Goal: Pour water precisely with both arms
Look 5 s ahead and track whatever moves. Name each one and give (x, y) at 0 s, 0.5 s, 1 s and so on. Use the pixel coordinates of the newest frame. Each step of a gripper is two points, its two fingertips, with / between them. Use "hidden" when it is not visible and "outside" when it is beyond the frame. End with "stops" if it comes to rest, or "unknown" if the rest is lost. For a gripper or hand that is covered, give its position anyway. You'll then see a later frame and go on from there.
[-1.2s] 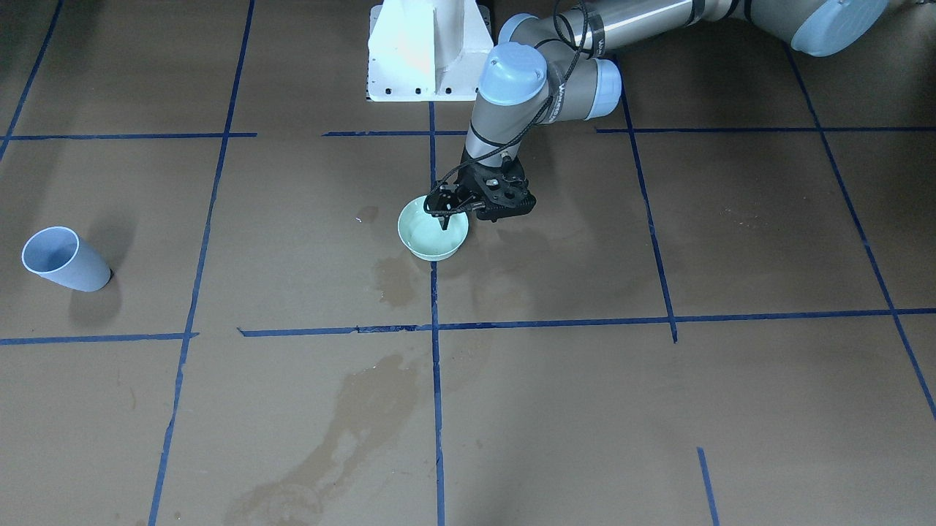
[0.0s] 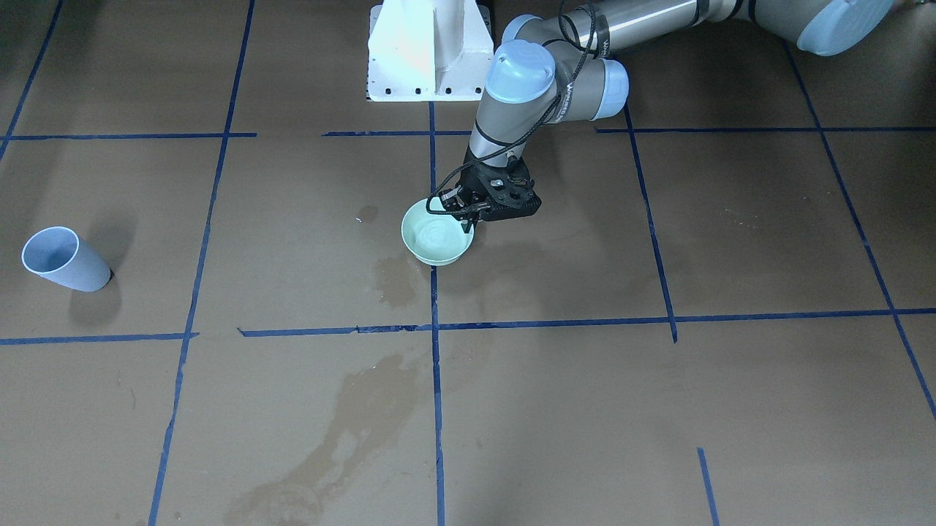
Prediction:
pale green bowl: (437, 232) (498, 234) (610, 238) (715, 230) (788, 227) (790, 242) (768, 246) (759, 247) stops
robot's left gripper: (467, 230)/(466, 230) (514, 235)/(513, 235) (622, 249)/(620, 249) (764, 235)/(763, 235) (815, 234)/(813, 234) (816, 250)/(815, 250) (792, 252)/(790, 252) (786, 250)/(771, 248) (812, 249)/(770, 242) (894, 246)/(843, 235) outside/(930, 198)

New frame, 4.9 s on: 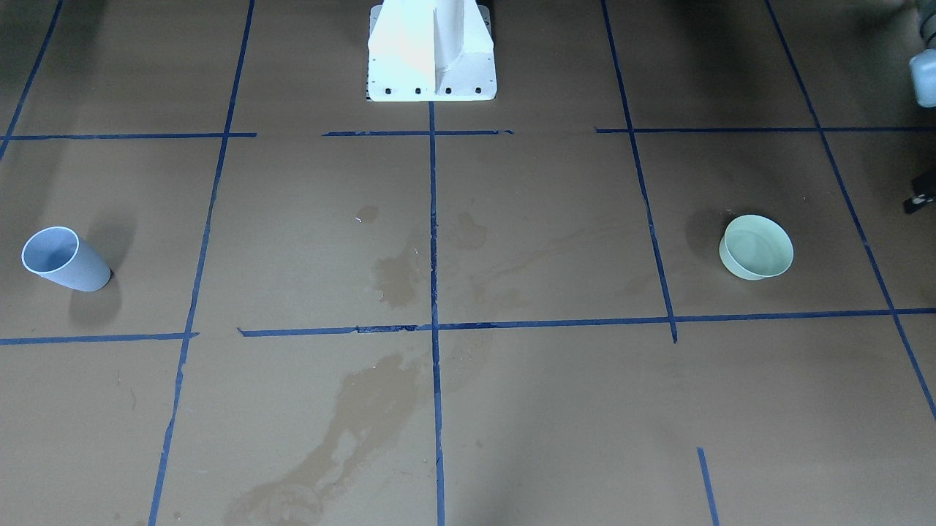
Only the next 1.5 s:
robot's left gripper: outside/(907, 210) outside stops

